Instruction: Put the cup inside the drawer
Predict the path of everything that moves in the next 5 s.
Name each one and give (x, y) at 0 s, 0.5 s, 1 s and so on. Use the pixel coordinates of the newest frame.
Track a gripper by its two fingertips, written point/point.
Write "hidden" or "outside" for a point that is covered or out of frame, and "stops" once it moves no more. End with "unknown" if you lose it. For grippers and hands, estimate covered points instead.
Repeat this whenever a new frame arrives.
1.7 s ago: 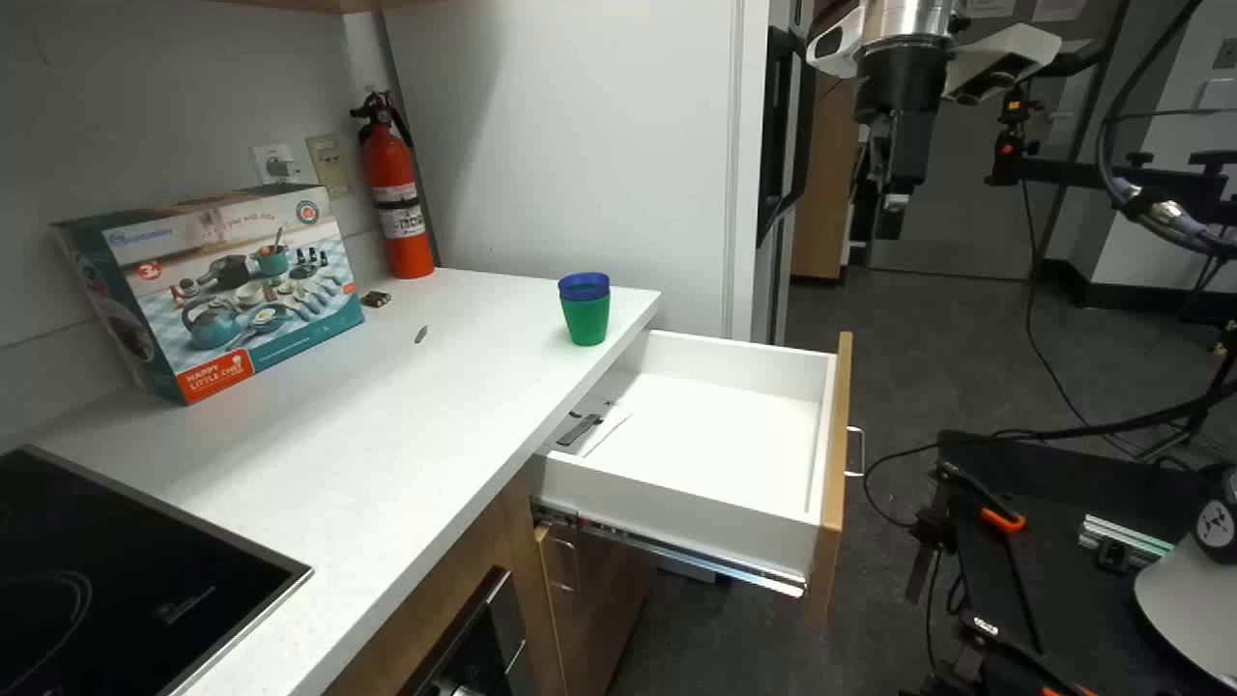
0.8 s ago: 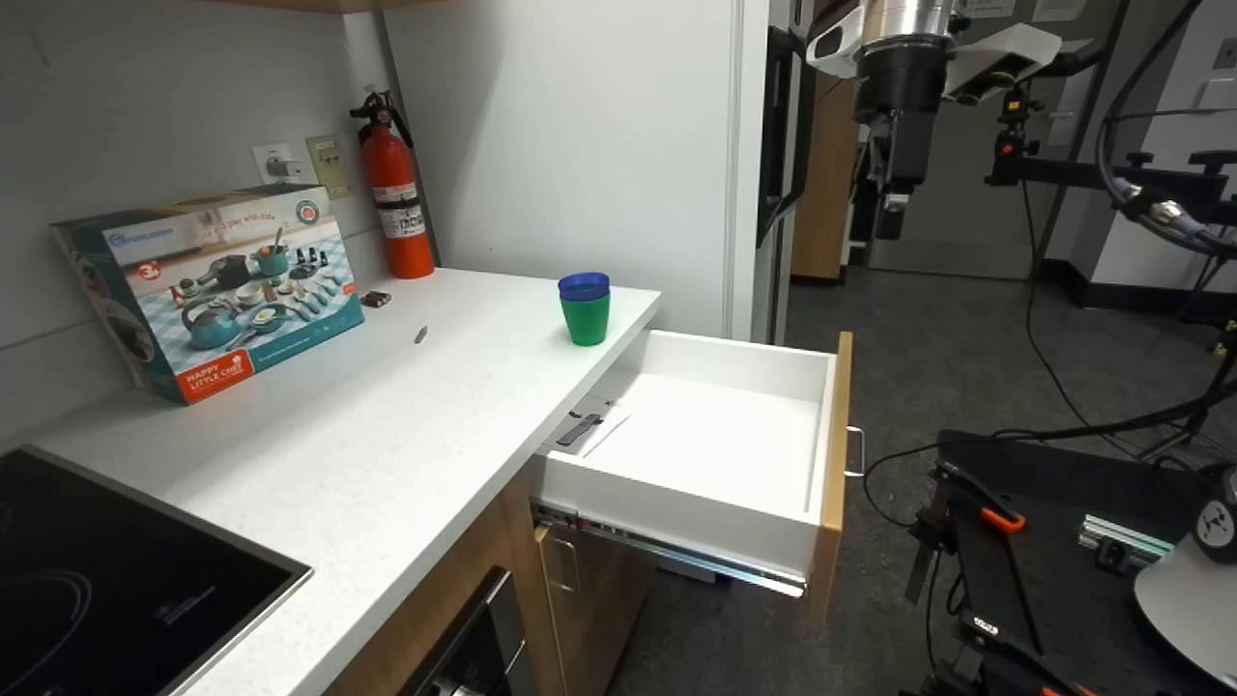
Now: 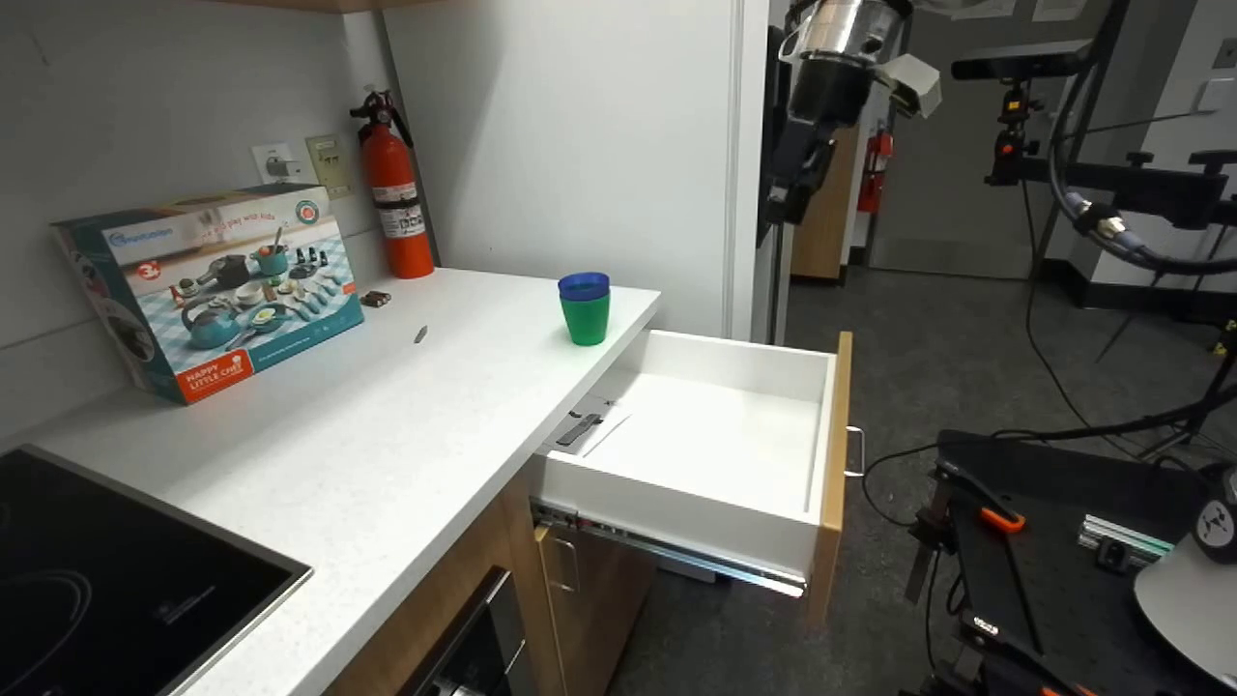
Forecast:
gripper: (792, 221)/(774, 223) (721, 234)/(687, 242) (684, 238)/(648, 248) (687, 239)/(650, 249) (691, 250)/(648, 259) (649, 254)/(604, 263) (633, 254)/(587, 264) (619, 279)/(574, 291) (610, 293)/(586, 300) (602, 301)/(599, 302) (604, 300)/(600, 301)

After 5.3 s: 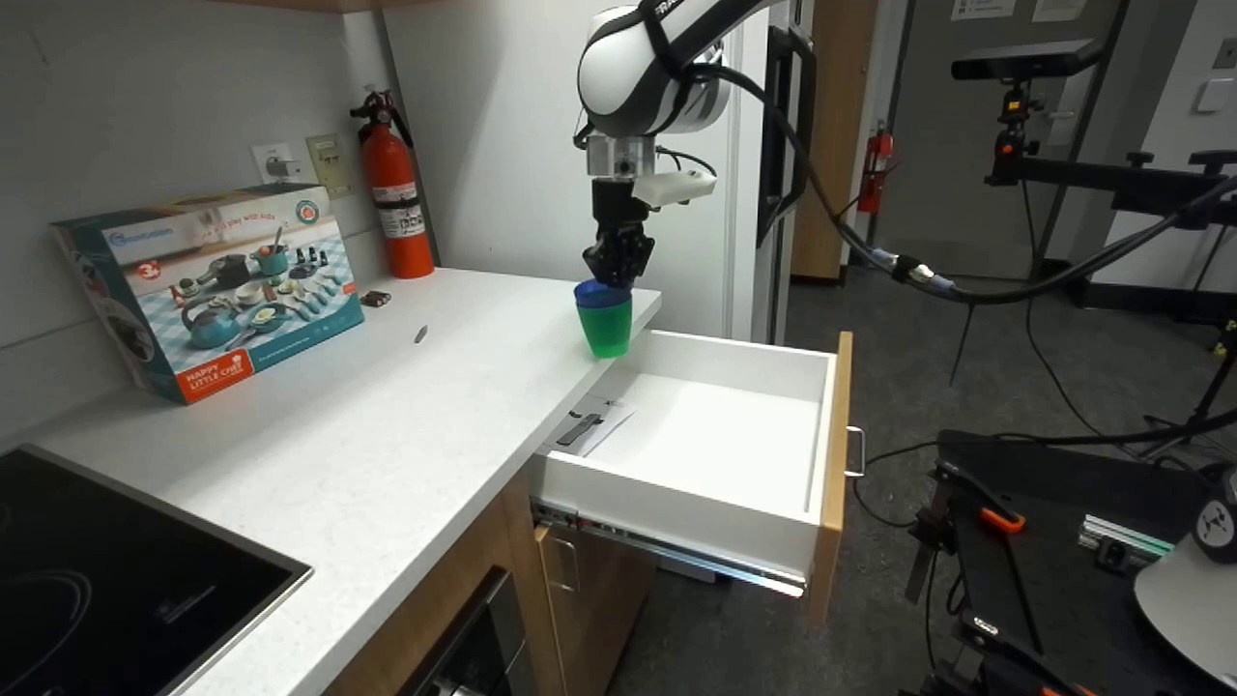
stacked blue and green cups: (605, 315) (629, 332) (654, 348) (678, 364) (697, 365) (699, 383) (691, 394) (680, 398) (682, 396) (688, 412) (690, 412)
gripper: (623, 306)/(620, 307) (656, 324)/(654, 326) (671, 343)/(669, 345) (693, 350)/(691, 352) (713, 351)/(710, 353) (715, 371)/(713, 373) (705, 388)/(702, 390) (695, 386)/(692, 388) (697, 385)/(695, 387) (701, 391)/(695, 396) (701, 377)/(676, 396)

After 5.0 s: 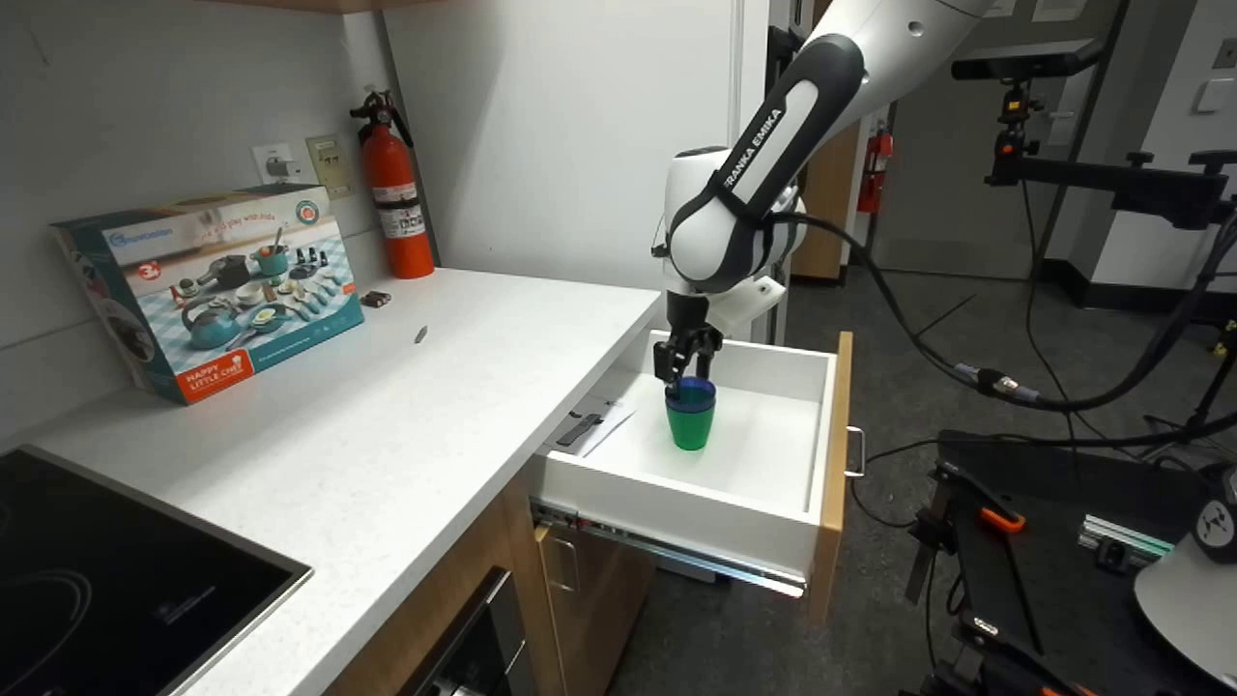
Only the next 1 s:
gripper: (701, 377)/(676, 396) (691, 320)/(656, 339) (682, 277)/(652, 295)

